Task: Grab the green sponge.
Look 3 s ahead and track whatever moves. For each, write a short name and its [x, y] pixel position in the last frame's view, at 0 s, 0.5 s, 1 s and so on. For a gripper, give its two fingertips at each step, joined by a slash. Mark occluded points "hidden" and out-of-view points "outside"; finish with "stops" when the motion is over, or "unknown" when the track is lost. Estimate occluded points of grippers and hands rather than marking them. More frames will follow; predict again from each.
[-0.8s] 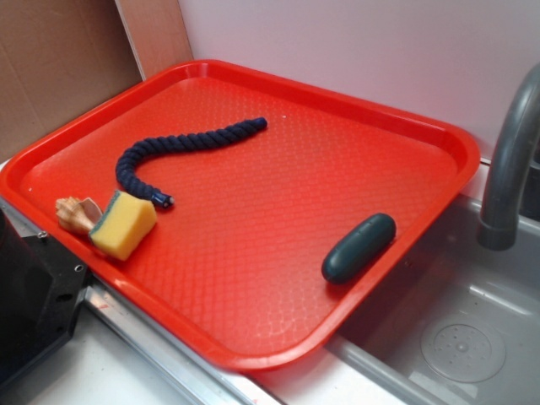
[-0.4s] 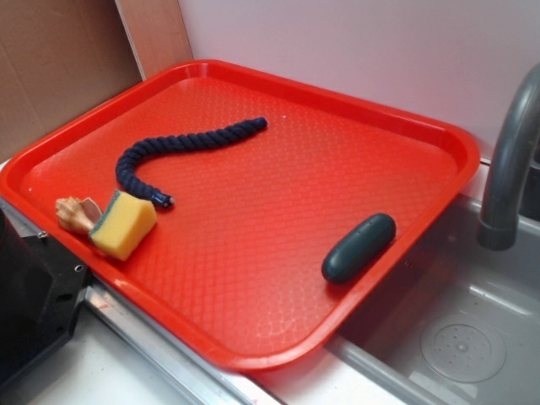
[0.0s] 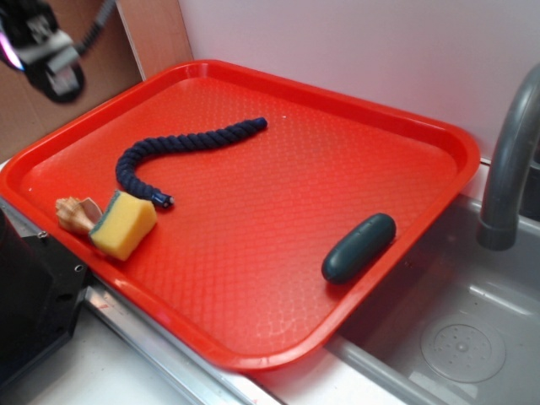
yellow and green sponge: [123, 224] [123, 224] [123, 224] [133, 220] [172, 215] [116, 117] [83, 58]
robot's right gripper: [44, 74]/[82, 98] [100, 134]/[135, 165] [62, 209]/[101, 242] [100, 232]/[134, 269] [177, 208]/[214, 234] [136, 154]/[163, 173] outside

